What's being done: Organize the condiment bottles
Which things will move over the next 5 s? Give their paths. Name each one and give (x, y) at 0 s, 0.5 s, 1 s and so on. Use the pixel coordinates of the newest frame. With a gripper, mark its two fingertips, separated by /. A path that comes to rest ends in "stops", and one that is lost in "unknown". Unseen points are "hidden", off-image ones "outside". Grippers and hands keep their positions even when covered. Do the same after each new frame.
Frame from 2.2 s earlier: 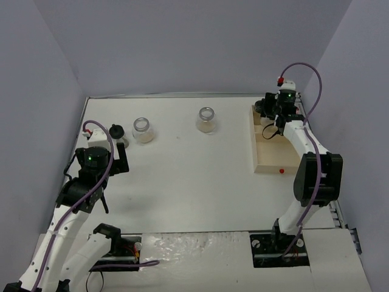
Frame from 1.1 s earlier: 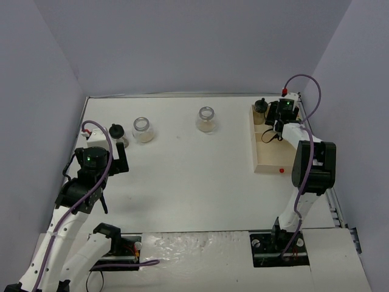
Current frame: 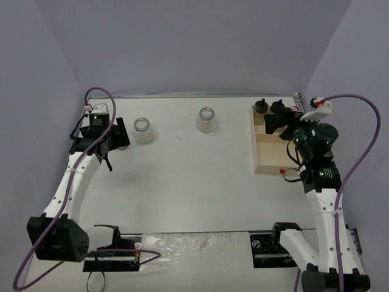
black-capped condiment bottle: (119, 136) (119, 136) (127, 138) (137, 140) (173, 150) (194, 157) stops
robot's left gripper: (102, 146)/(124, 140) (109, 136)/(128, 130) (110, 136)/(121, 133) (127, 138)/(140, 136) (183, 144)/(195, 148) (191, 152)/(202, 156) (188, 149)/(205, 155) (170, 129)/(193, 134) (107, 155)/(130, 151) (95, 162)/(119, 157) (96, 162)/(120, 157)
robot's right gripper: (266, 115)/(287, 117) (256, 131)/(274, 131) (253, 136)/(271, 134) (252, 138)/(270, 136) (251, 144)/(269, 142) (250, 148)/(269, 146) (250, 148)/(268, 147) (246, 144)/(263, 143) (213, 148)/(230, 140) (190, 157)/(205, 144) (187, 160)/(198, 149)

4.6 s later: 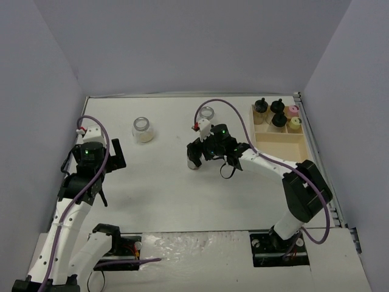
black-capped condiment bottle: (194, 157) (194, 156) (215, 143) (259, 120) (262, 121) (263, 123) (263, 123) (263, 123) hidden hidden hidden
robot's right gripper: (189, 159)/(203, 146) (188, 159)/(197, 150) (202, 141)/(212, 134) (257, 112)/(270, 113) (260, 113)/(272, 117) (258, 117)/(270, 121) (254, 119)/(270, 124) (244, 110)/(265, 115) (207, 114)/(223, 105) (202, 118)/(214, 106) (200, 121)/(210, 110)

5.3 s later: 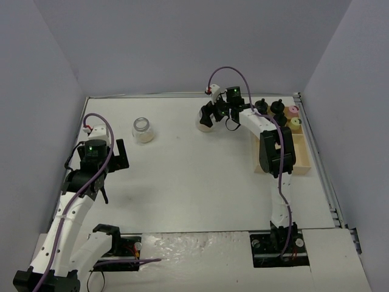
glass jar with silver lid: (206, 120) (206, 120) (206, 120) (206, 122) (214, 129) (259, 132) (277, 143) (284, 149) (289, 150) stops
robot's right gripper: (200, 121)/(209, 111) (199, 120)/(208, 110) (198, 121)/(208, 110) (199, 122)/(207, 113) (206, 130)/(216, 122) (250, 125)/(266, 120) (273, 142)/(290, 142) (280, 143)/(296, 144) (282, 147)/(298, 147) (283, 144)/(299, 145) (287, 132)/(308, 133)

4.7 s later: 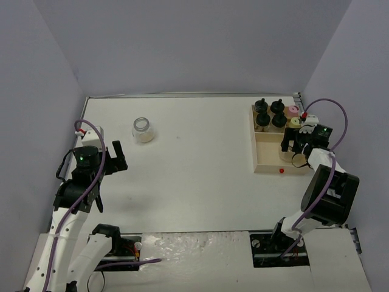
glass jar with silver lid: (143, 131) (143, 131) (143, 131) (143, 131) (143, 131) (154, 139) (182, 159) (201, 172) stops
robot's left gripper: (99, 161)/(123, 157) (102, 161)/(125, 157) (121, 139)/(142, 136) (133, 126)/(153, 121) (133, 127)/(150, 124) (143, 131)/(156, 130) (186, 152)/(197, 158) (197, 162)/(208, 172) (191, 148)/(208, 161) (115, 145)/(138, 143) (102, 166)/(125, 162)
robot's right gripper: (282, 144)/(300, 144) (290, 123)/(312, 125) (266, 126)/(287, 126) (250, 146)/(268, 144) (245, 153)/(261, 150) (245, 154)/(261, 151) (244, 158)/(260, 155) (244, 163)/(262, 160) (246, 156)/(265, 153) (214, 158)/(232, 148) (193, 173)/(207, 158)

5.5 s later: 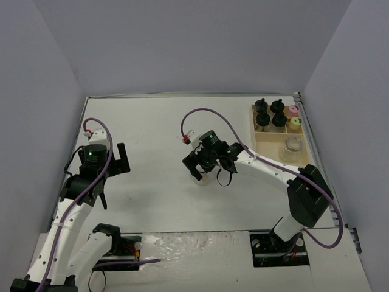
glass jar with silver lid: (201, 172) (201, 172) (207, 173) (264, 144) (271, 146) (268, 148) (267, 152) stops
robot's left gripper: (101, 166)/(125, 162) (101, 166)/(125, 162) (101, 166)/(125, 162) (101, 166)/(125, 162) (101, 166)/(125, 162) (101, 165)/(124, 162) (101, 165)/(124, 162) (100, 165)/(124, 161) (97, 165)/(121, 161) (85, 169)/(111, 164) (89, 175)/(114, 170)
robot's right gripper: (192, 175)/(206, 160) (193, 177)/(205, 163) (199, 174)/(211, 164) (256, 139)/(273, 137) (263, 142)/(280, 143) (261, 146)/(277, 146) (259, 147)/(277, 148) (265, 133)/(286, 134) (282, 138)/(309, 140) (288, 164)/(313, 166) (288, 170)/(311, 174)

